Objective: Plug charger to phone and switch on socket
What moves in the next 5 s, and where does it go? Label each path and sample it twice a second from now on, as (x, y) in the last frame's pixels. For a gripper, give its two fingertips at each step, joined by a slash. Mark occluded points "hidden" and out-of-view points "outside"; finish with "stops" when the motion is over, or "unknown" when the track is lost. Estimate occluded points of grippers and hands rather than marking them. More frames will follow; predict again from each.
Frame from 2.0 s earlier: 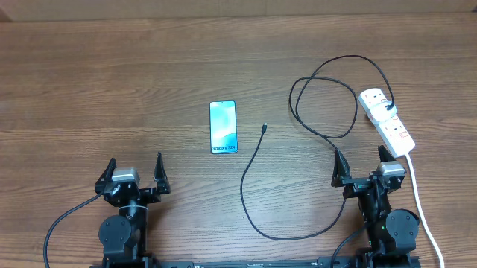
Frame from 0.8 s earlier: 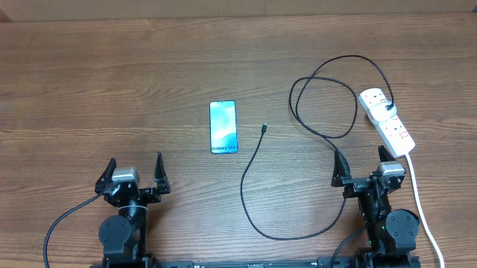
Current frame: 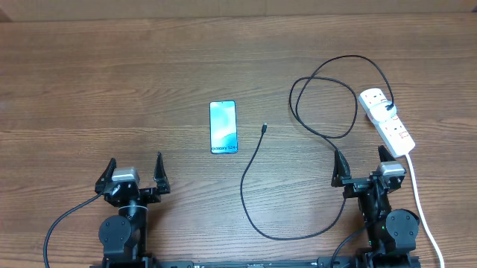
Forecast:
robot's left gripper: (116, 160)/(156, 156) (116, 160)/(156, 156) (116, 160)/(156, 156) (116, 160)/(156, 156) (116, 160)/(156, 156) (116, 160)/(156, 156) (116, 160)/(156, 156) (116, 160)/(156, 156) (116, 160)/(156, 156) (127, 151)/(165, 151) (98, 141)/(150, 157)

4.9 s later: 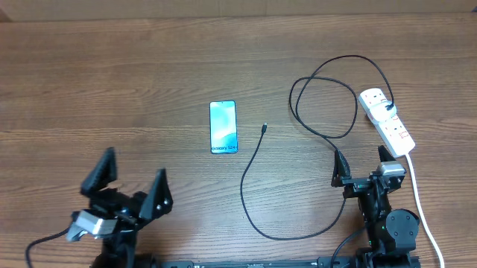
robot's left gripper: (110, 146)/(156, 164) (104, 93)/(159, 108) (163, 90)/(209, 85) (195, 94)/(234, 89) (185, 86)/(225, 79) (169, 97)/(212, 90) (191, 117)/(228, 112) (205, 112)/(241, 110) (203, 123)/(236, 118) (205, 120)/(238, 117) (206, 118)/(239, 117)

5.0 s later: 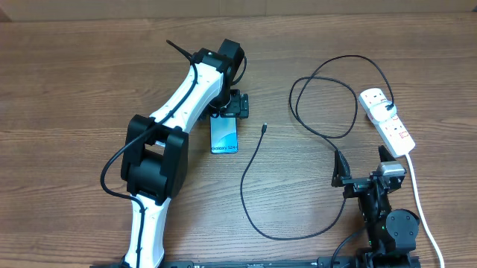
robot's left gripper: (206, 118)/(239, 117) (206, 119)/(238, 117) (205, 127)/(237, 125) (206, 127)/(236, 125) (207, 128)/(235, 126) (209, 129)/(234, 127) stops

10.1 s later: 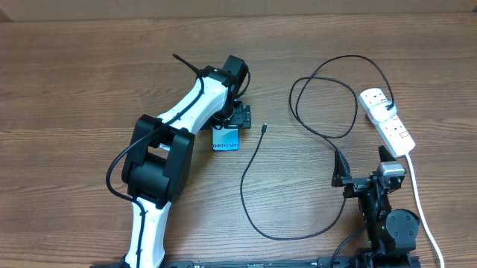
robot's left gripper: (210, 128)/(242, 126) (209, 128)/(241, 126) (208, 127)/(241, 126) (207, 127)/(239, 125) (207, 127)/(238, 125) (209, 127)/(236, 125) (211, 127)/(234, 125) (211, 127)/(234, 125) (210, 127)/(233, 126) (209, 128)/(232, 126) (209, 121)/(233, 120)

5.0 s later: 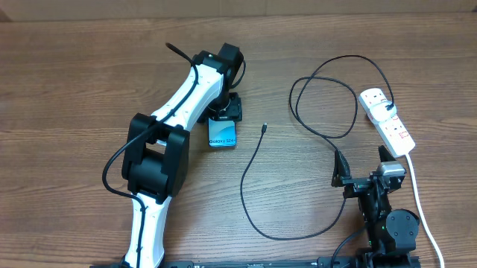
blue-screen Galaxy smartphone: (221, 119) (236, 113) (247, 100) (249, 85) (248, 79) (247, 75) (241, 72) (235, 69) stops
robot's left gripper: (209, 121)/(233, 120) (225, 117)/(249, 111) (239, 108)/(255, 91) (245, 95)/(253, 72) (247, 89)/(251, 64) (246, 87)/(249, 60) (238, 83)/(239, 56) (234, 81)/(235, 54) stops

